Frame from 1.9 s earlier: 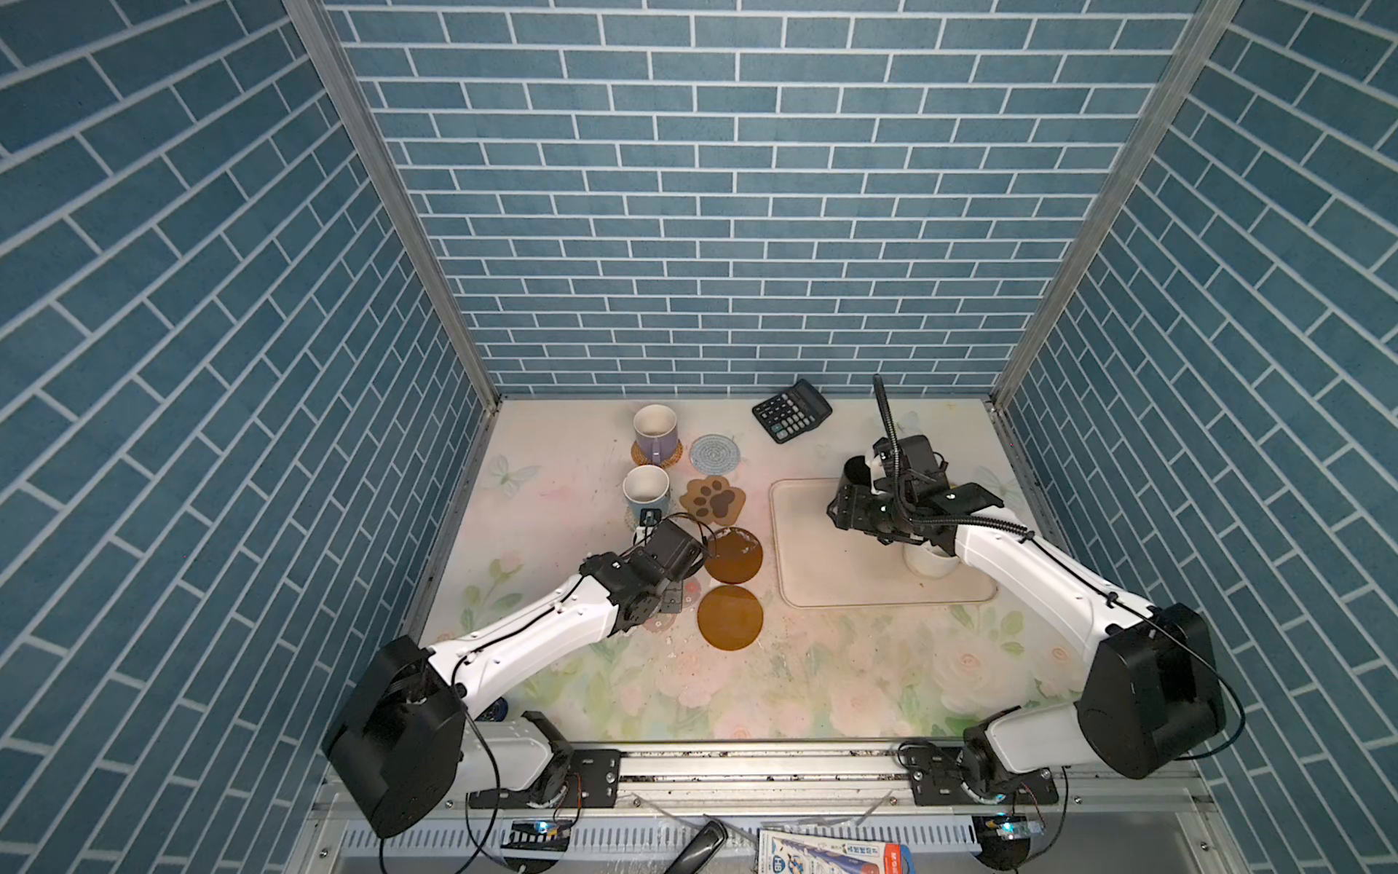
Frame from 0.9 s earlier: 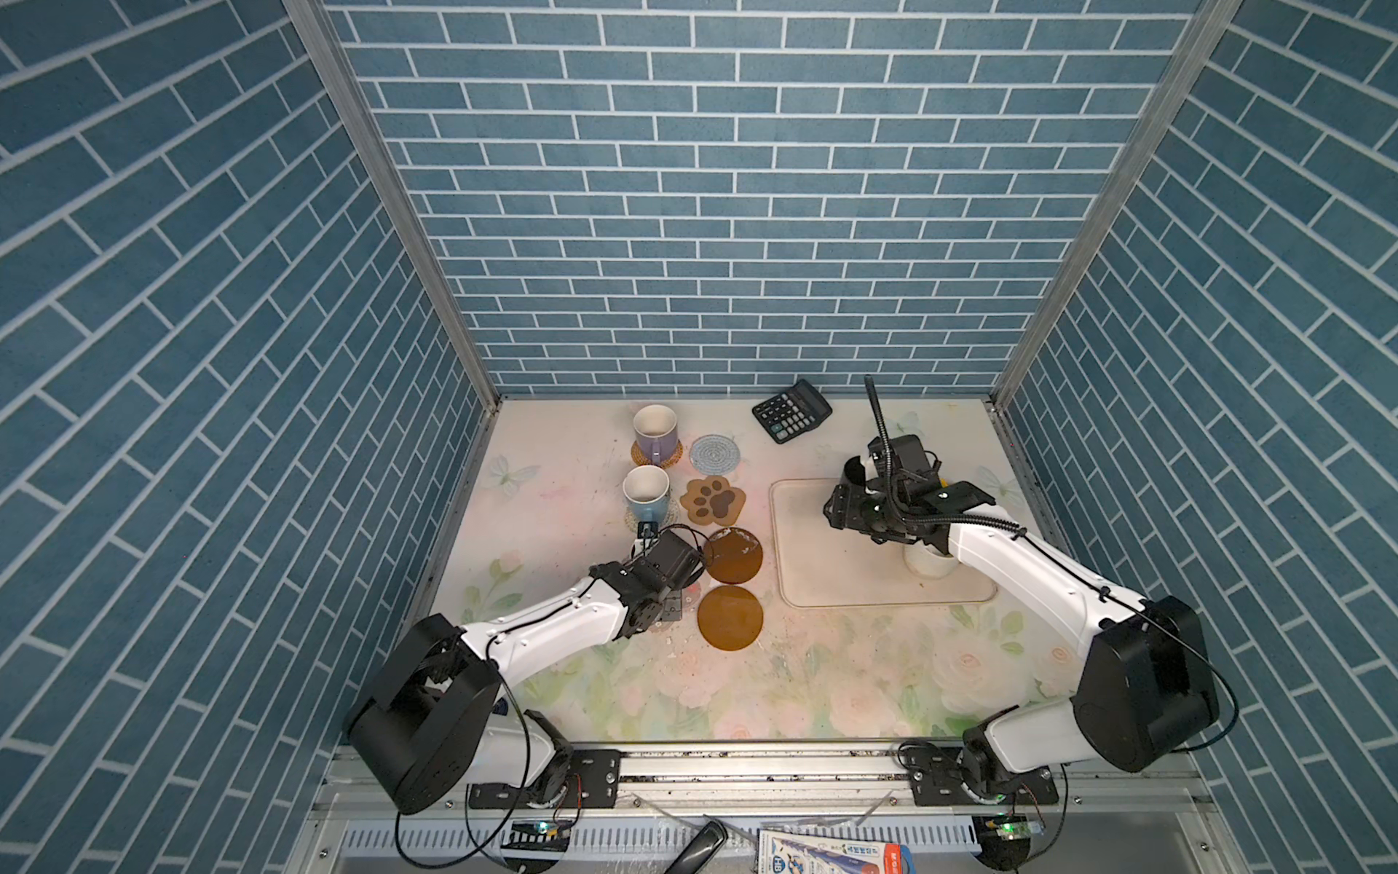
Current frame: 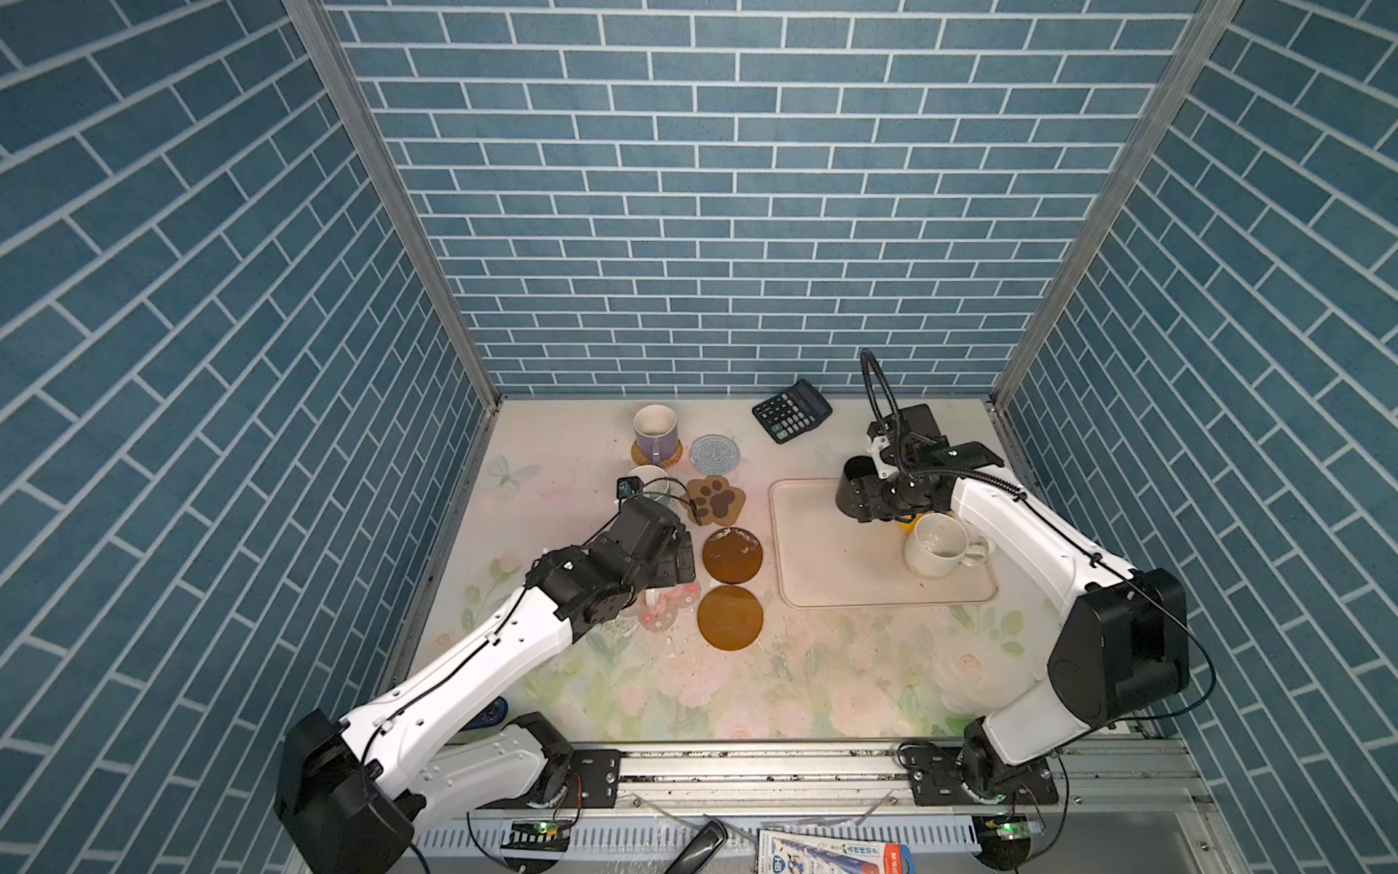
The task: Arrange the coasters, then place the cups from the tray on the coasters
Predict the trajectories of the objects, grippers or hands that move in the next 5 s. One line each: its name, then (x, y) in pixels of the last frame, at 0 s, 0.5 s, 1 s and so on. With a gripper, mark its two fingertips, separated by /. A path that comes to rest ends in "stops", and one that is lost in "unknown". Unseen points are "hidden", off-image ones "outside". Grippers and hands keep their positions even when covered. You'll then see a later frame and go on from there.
black mug: (863, 487) (863, 487) (862, 487) (858, 487) (854, 487) (852, 487) (830, 494) (795, 484) (762, 459) (730, 435) (721, 431)
robot's left gripper: (626, 553)/(686, 548) (649, 525)/(708, 521) (656, 501)/(715, 497) (660, 501)/(718, 498) (661, 500)/(719, 496) (656, 496)/(715, 492) (638, 491)/(697, 483) (619, 486)/(677, 475) (603, 484)/(660, 472) (599, 484)/(656, 473) (600, 496)/(656, 486)
robot's right gripper: (853, 507)/(895, 500) (857, 512)/(893, 504) (857, 504)/(893, 496) (853, 501)/(880, 495) (856, 506)/(873, 503) (859, 507)/(868, 506) (835, 516)/(844, 514) (804, 488)/(812, 485) (760, 451)/(767, 448) (734, 443)/(741, 440) (721, 451)/(728, 448)

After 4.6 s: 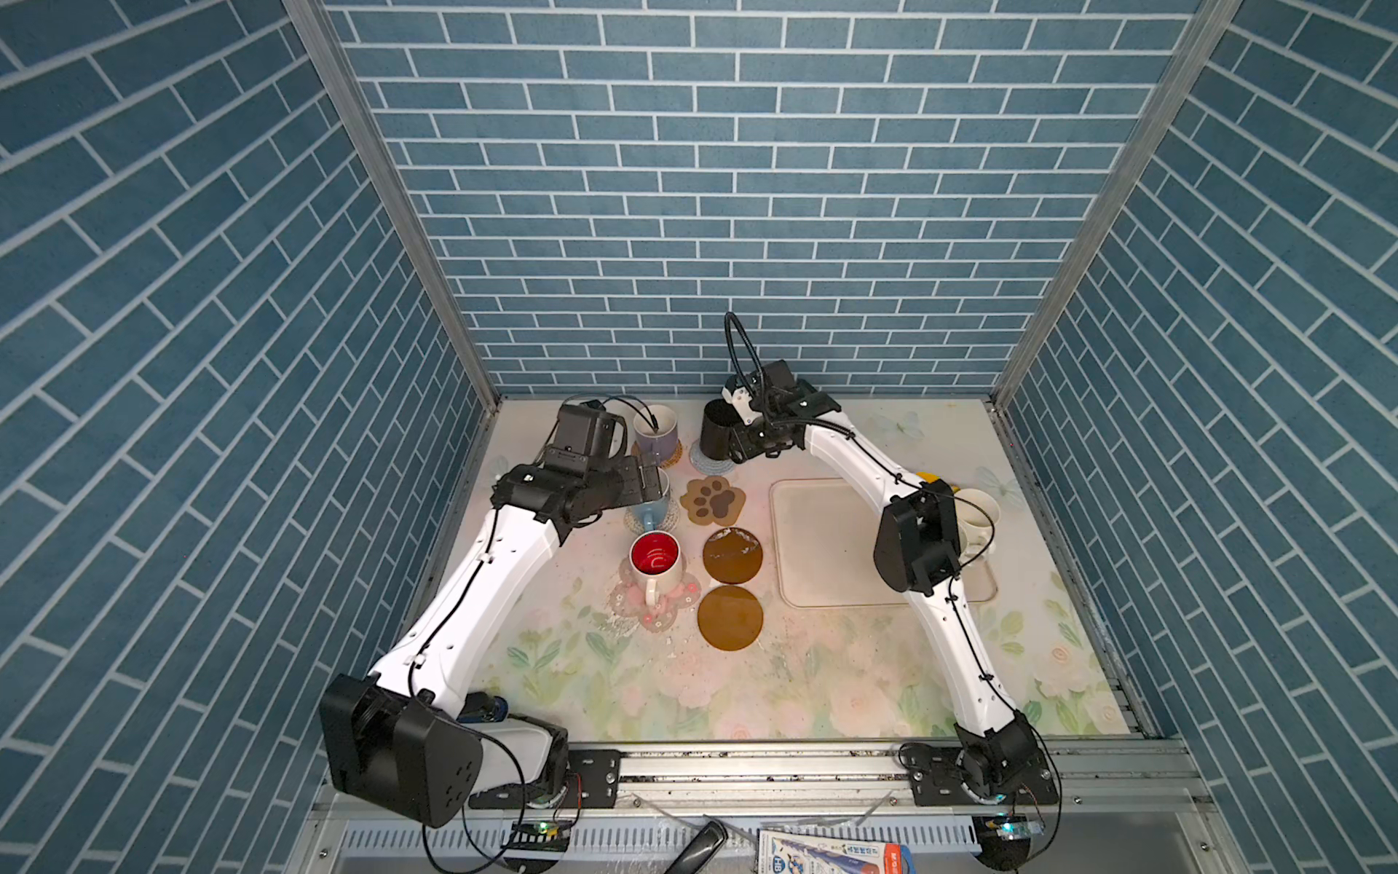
robot's left gripper: (599, 486)/(656, 475) (600, 496)/(656, 486) (601, 496)/(657, 486) (601, 497)/(657, 486) (599, 496)/(655, 485) (656, 492)/(713, 491) (717, 506)/(772, 512) (751, 520)/(805, 529) (761, 524)/(814, 533) stops
robot's right gripper: (729, 444)/(736, 441) (722, 451)/(729, 447) (724, 447)/(731, 443) (716, 450)/(728, 444) (711, 447)/(738, 433) (779, 416)/(816, 403) (924, 480)/(950, 487) (978, 553)/(996, 567) (984, 556)/(985, 557) (984, 545)/(985, 546) (982, 533)/(983, 533)

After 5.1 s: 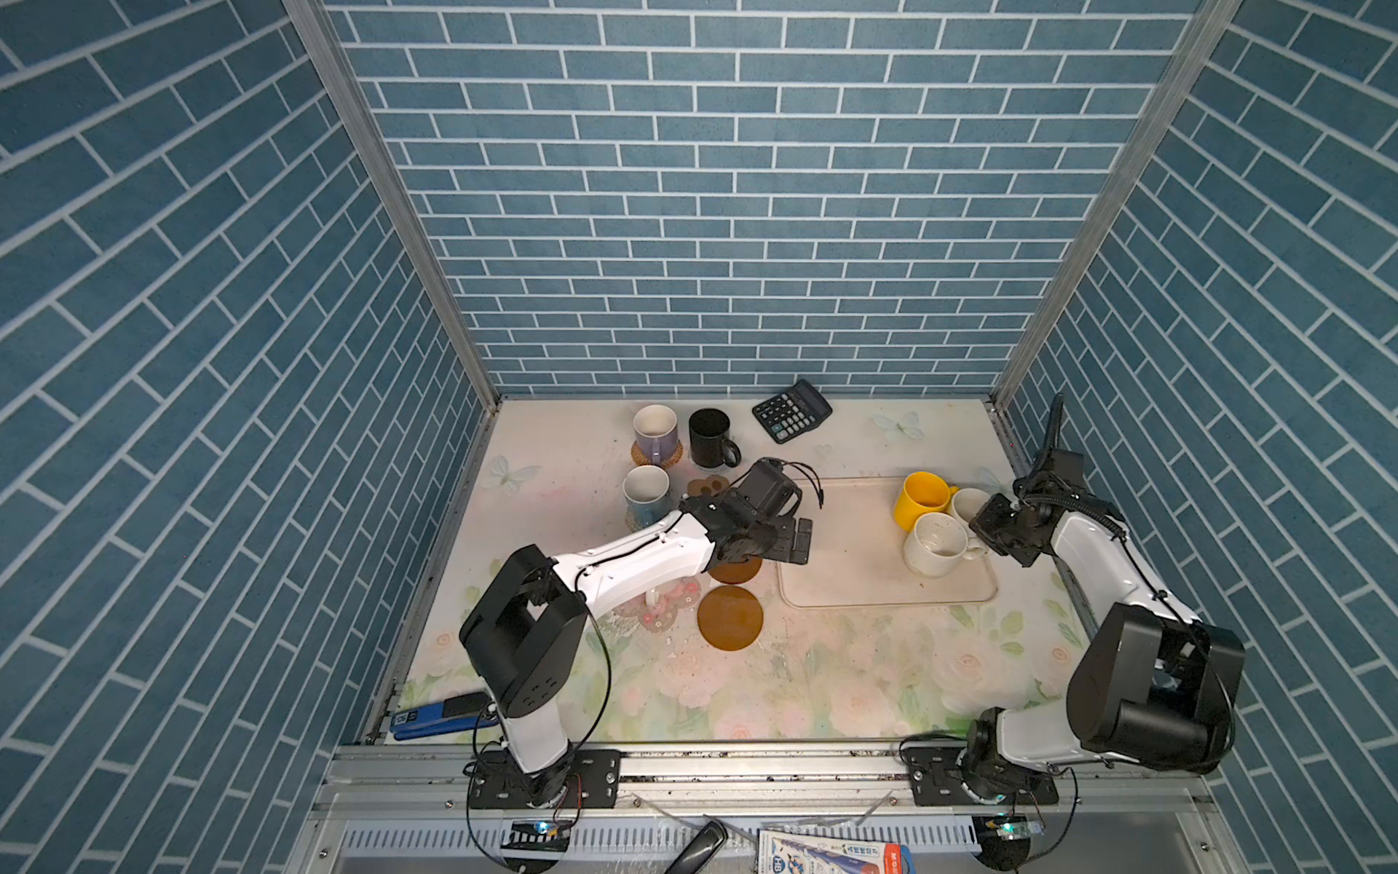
wide speckled white mug: (939, 544) (938, 544) (937, 544) (937, 544) (937, 544) (931, 545) (922, 546) (917, 546) (915, 542) (924, 541) (906, 537)
robot's left gripper: (755, 532)/(808, 541) (749, 541)/(802, 550) (748, 550)/(802, 561) (749, 549)/(803, 559) (746, 549)/(800, 559) (742, 551)/(796, 562) (740, 548)/(793, 557) (734, 541)/(787, 549) (729, 538)/(782, 544) (722, 539)/(776, 545) (702, 530)/(759, 535)
robot's right gripper: (980, 534)/(982, 535) (976, 534)/(977, 535) (971, 544)/(973, 545) (974, 538)/(975, 539) (971, 540)/(972, 541) (947, 560)/(949, 561) (937, 562)/(965, 576) (928, 564)/(956, 576) (918, 571)/(937, 577) (921, 569)/(931, 572) (908, 575)/(917, 577)

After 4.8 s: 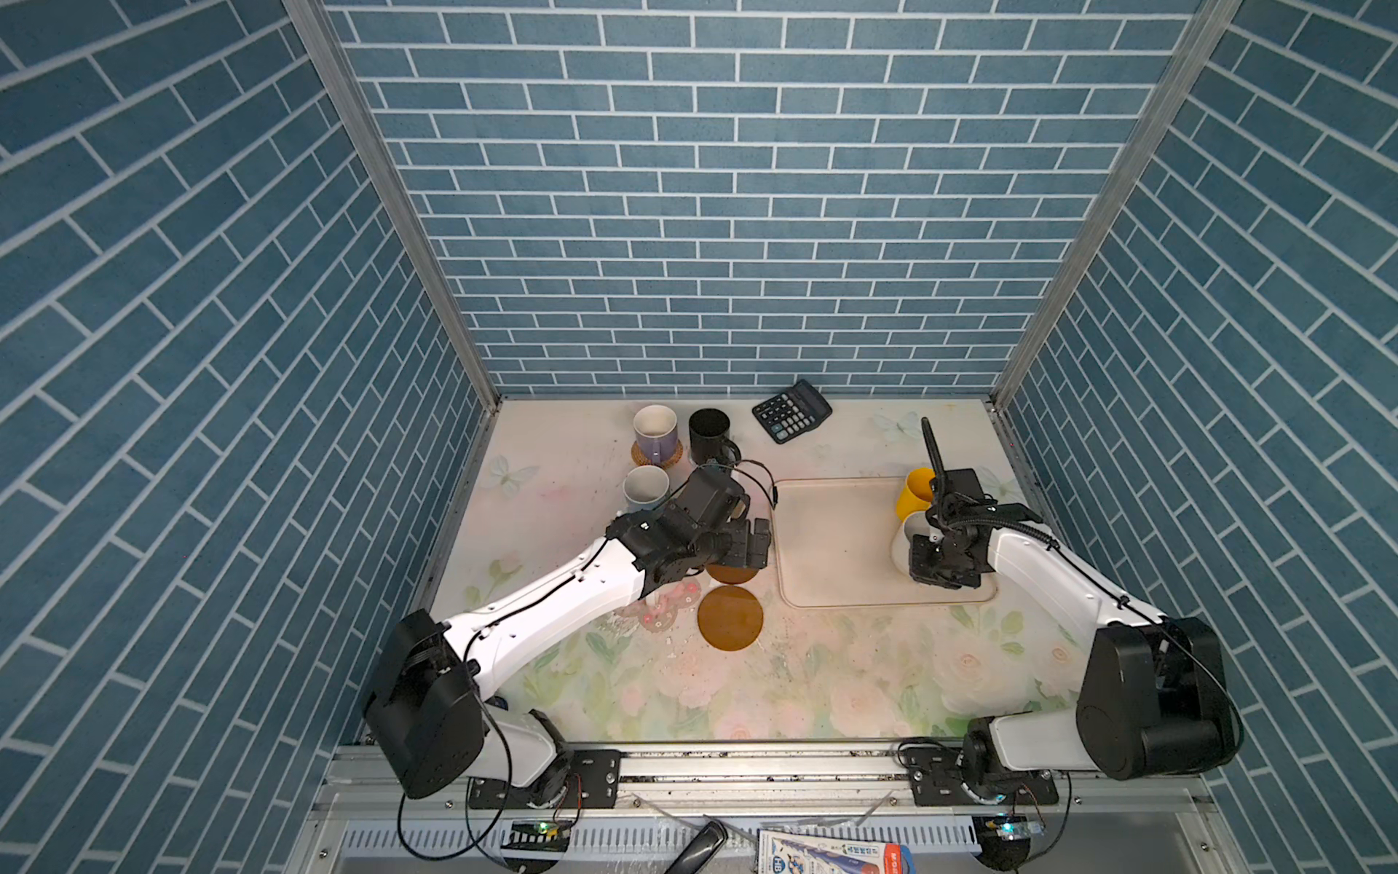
wide speckled white mug: (920, 542) (885, 529) (804, 489) (767, 487) (731, 484) (715, 483) (713, 484) (712, 485) (712, 485) (712, 485) hidden
robot's left gripper: (713, 532)/(769, 538) (676, 529)/(733, 530) (626, 522)/(681, 512) (603, 524)/(657, 510) (599, 525)/(653, 510) (602, 525)/(654, 510) (602, 525)/(655, 510) (602, 519)/(655, 505) (659, 506)/(714, 502) (719, 495)/(772, 495) (757, 500)/(810, 504)
robot's right gripper: (917, 575)/(927, 577) (884, 563)/(894, 563) (809, 521)/(818, 519) (751, 505)/(759, 503) (726, 506)/(734, 504) (726, 505)/(733, 502) (720, 504)/(736, 498) (719, 498)/(744, 487) (795, 481)/(824, 472) (925, 507)/(957, 515) (986, 532)/(1017, 550)

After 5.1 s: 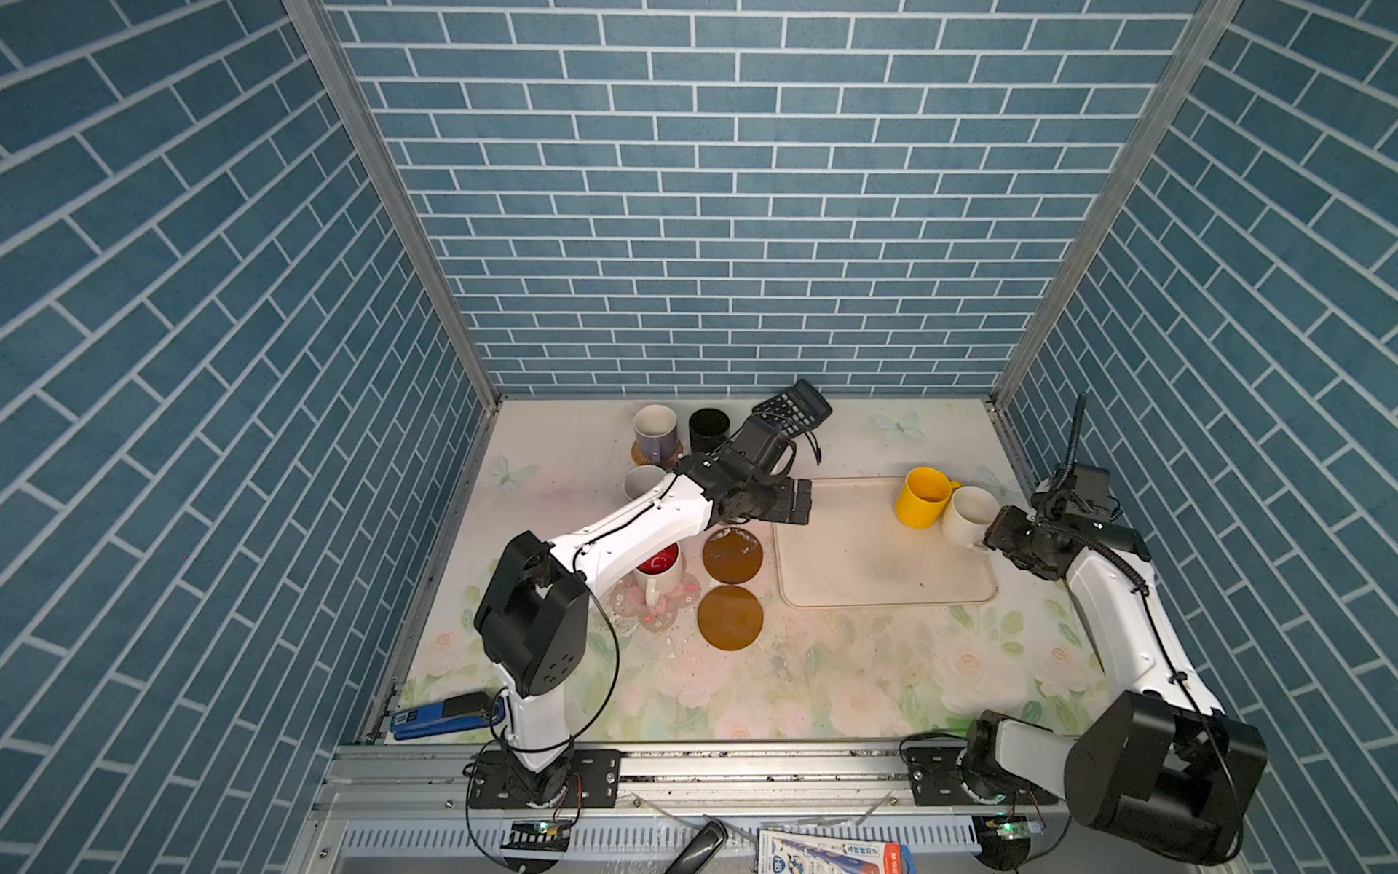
plain white mug: (972, 516) (970, 514) (970, 509) (969, 508) (968, 507) (967, 505) (966, 503) (965, 500) (964, 501) (945, 506) (874, 524)
robot's left gripper: (757, 500)/(810, 505) (751, 507)/(803, 513) (748, 507)/(802, 513) (746, 509)/(800, 515) (734, 506)/(788, 511) (726, 507)/(780, 512) (722, 505)/(776, 509) (718, 504)/(772, 508) (708, 502)/(763, 506) (686, 511)/(742, 515) (654, 521)/(711, 521)
robot's right gripper: (987, 532)/(1018, 551) (972, 530)/(995, 544) (964, 531)/(985, 544) (965, 539)/(981, 548) (966, 540)/(975, 544) (962, 538)/(978, 545) (960, 532)/(978, 540) (960, 526)/(967, 529) (963, 531)/(970, 533) (948, 532)/(956, 534) (891, 553)/(898, 553)

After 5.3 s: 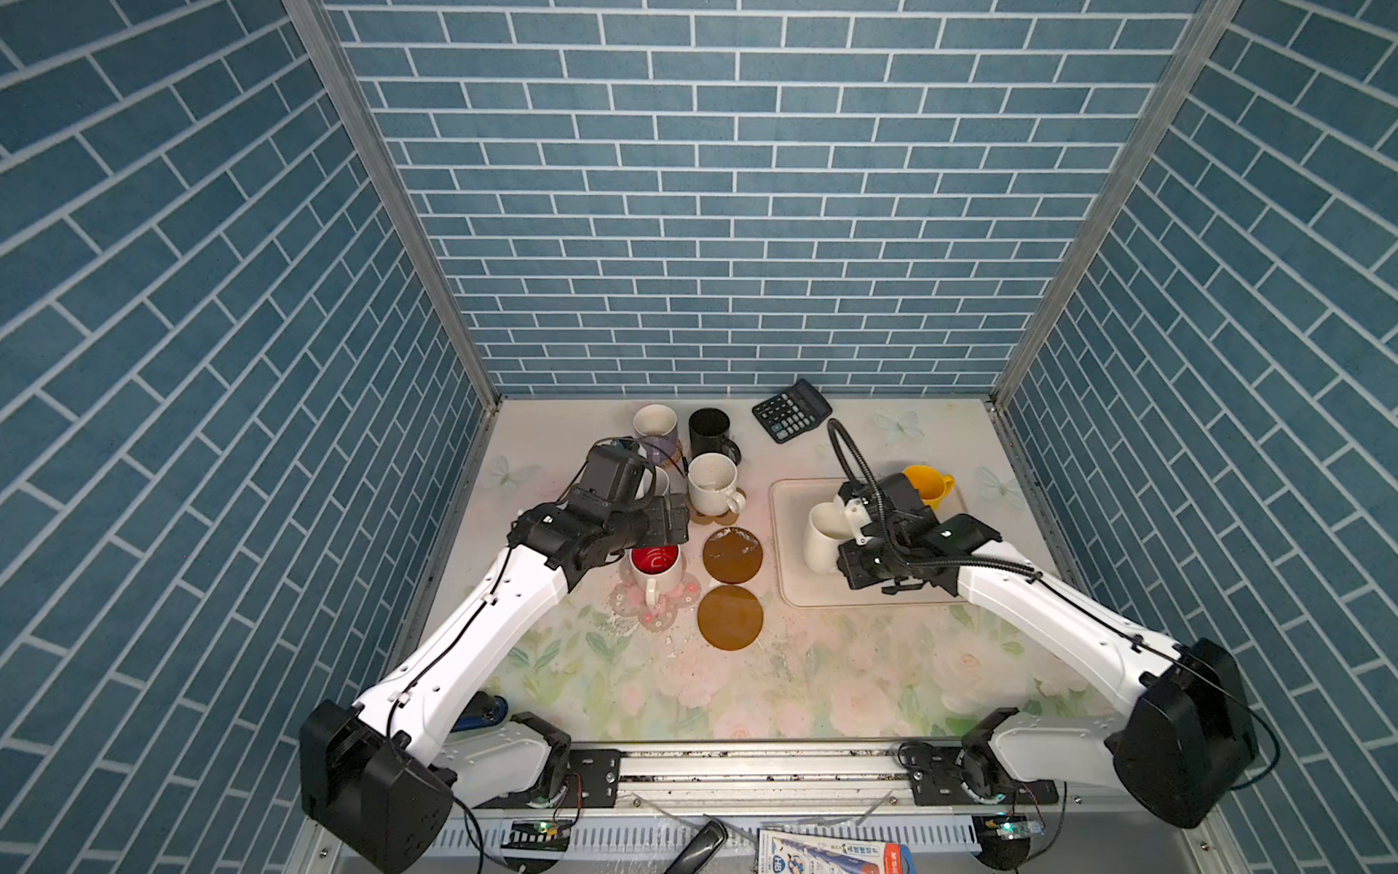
plain white mug: (832, 535) (772, 531) (741, 535) (732, 534) stops
robot's left gripper: (631, 520)/(687, 515) (615, 524)/(672, 516) (611, 522)/(667, 513) (612, 522)/(668, 514) (611, 521)/(667, 513) (620, 514)/(676, 507) (668, 476)/(723, 474) (696, 451)/(749, 449) (700, 451)/(752, 450) (694, 468)/(746, 466) (691, 483)/(744, 480)
robot's right gripper: (839, 565)/(846, 563) (773, 557)/(780, 553) (755, 560)/(760, 556) (747, 557)/(753, 553) (738, 551)/(755, 538) (778, 521)/(806, 508) (917, 484)/(947, 493) (949, 449)/(975, 463) (946, 453)/(964, 460) (943, 481)/(957, 487) (940, 501)/(954, 506)

